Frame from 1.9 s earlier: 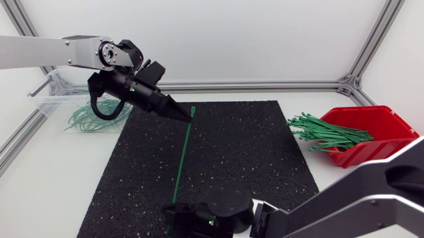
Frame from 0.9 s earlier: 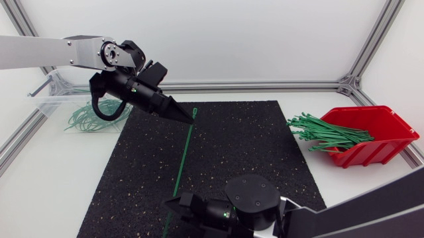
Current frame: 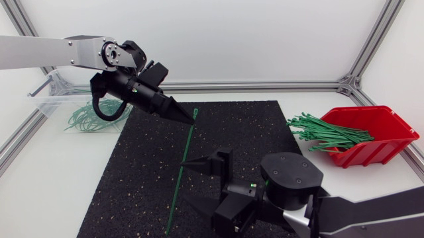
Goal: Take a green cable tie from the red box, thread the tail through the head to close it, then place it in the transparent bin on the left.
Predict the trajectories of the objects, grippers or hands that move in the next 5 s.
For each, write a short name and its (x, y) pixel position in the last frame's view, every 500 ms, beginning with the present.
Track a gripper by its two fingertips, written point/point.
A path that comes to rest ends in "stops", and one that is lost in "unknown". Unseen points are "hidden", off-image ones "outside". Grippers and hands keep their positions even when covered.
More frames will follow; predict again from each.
robot's right gripper: (182, 198)/(180, 162) (186, 214)/(176, 185) (182, 215)/(164, 197) (174, 214)/(154, 198) (173, 213)/(152, 198) (168, 218)/(151, 208) (159, 218)/(153, 215) (156, 216)/(154, 215) (154, 212)/(153, 212) (158, 215)/(155, 213) (167, 222)/(163, 220)

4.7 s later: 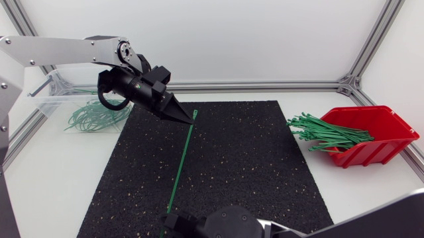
green cable tie: (179, 172) (179, 171) (179, 171) (180, 171) (181, 172) (187, 170) (195, 160) (200, 158) (199, 159) (195, 162) (192, 165)
robot's left gripper: (193, 124)/(193, 124) (193, 125)/(193, 125) (193, 125)/(193, 125) (193, 125)/(193, 125) (193, 125)/(193, 125) (191, 125)/(191, 125) (183, 125)/(183, 125) (182, 131)/(182, 131) (183, 129)/(183, 129) stops
robot's right gripper: (162, 219)/(159, 217) (168, 221)/(164, 219) (169, 212)/(164, 209) (166, 211)/(163, 210) (162, 212)/(161, 212) (157, 199)/(157, 199) (162, 183)/(162, 183) (175, 167)/(175, 167) (180, 165)/(180, 165) (186, 152)/(186, 152) (192, 143)/(192, 143)

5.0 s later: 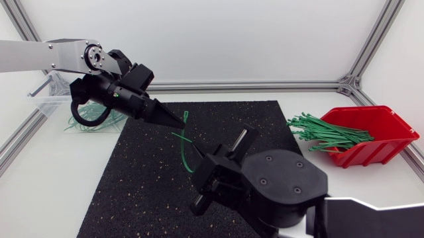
green cable tie: (192, 165) (192, 162) (193, 159) (195, 157) (200, 155) (200, 153) (196, 145) (195, 134) (200, 127) (202, 122) (204, 118)
robot's left gripper: (185, 128)/(185, 128) (189, 129)/(189, 129) (190, 128)/(190, 128) (191, 131)/(191, 131) (194, 131)/(194, 131) (197, 133)/(197, 133) (196, 128)/(196, 128) (200, 108)/(200, 108) (203, 98)/(203, 98) (205, 112)/(205, 112) (205, 112)/(205, 112)
robot's right gripper: (192, 143)/(192, 143) (187, 154)/(187, 154) (183, 158)/(183, 158) (189, 159)/(189, 159) (194, 148)/(194, 148) (195, 150)/(195, 150) (183, 135)/(183, 135) (176, 121)/(176, 121) (190, 117)/(190, 117) (193, 107)/(193, 107) (193, 98)/(193, 98)

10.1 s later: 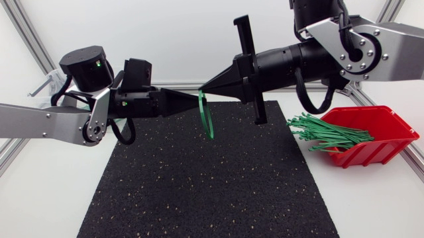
green cable tie: (206, 114) (205, 114) (205, 115) (204, 114) (204, 113) (204, 111) (204, 111) (204, 111) (204, 108) (197, 108) (196, 104)
robot's left gripper: (208, 102)/(208, 102) (206, 100)/(206, 100) (206, 102)/(206, 102) (206, 106)/(206, 106) (202, 101)/(202, 101) (204, 102)/(204, 102) (205, 102)/(205, 102) (206, 103)/(206, 103) (205, 100)/(205, 100) (202, 102)/(202, 102) (199, 100)/(199, 100)
robot's right gripper: (197, 89)/(197, 89) (198, 89)/(198, 89) (198, 94)/(198, 94) (199, 88)/(200, 91) (200, 87)/(203, 97) (204, 89)/(207, 99) (195, 79)/(199, 90) (193, 86)/(194, 90) (195, 88)/(195, 90) (194, 96)/(195, 98) (194, 99)/(195, 100)

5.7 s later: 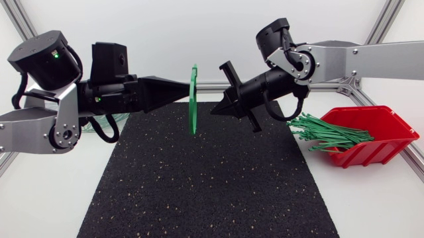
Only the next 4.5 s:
green cable tie: (193, 100) (197, 115) (195, 122) (196, 122) (196, 123) (197, 123) (197, 122) (196, 121) (196, 120) (196, 111)
robot's left gripper: (197, 91)/(197, 91) (197, 107)/(197, 107) (198, 116)/(198, 116) (198, 116)/(198, 116) (198, 116)/(198, 116) (198, 116)/(198, 116) (199, 118)/(199, 118) (200, 118)/(200, 118) (199, 118)/(199, 118) (198, 104)/(198, 104)
robot's right gripper: (210, 112)/(210, 112) (211, 97)/(218, 108) (204, 82)/(212, 96) (190, 92)/(199, 105) (192, 92)/(196, 99) (192, 94)/(195, 98) (191, 101)/(191, 101) (194, 111)/(194, 111) (194, 107)/(197, 111) (215, 105)/(233, 115)

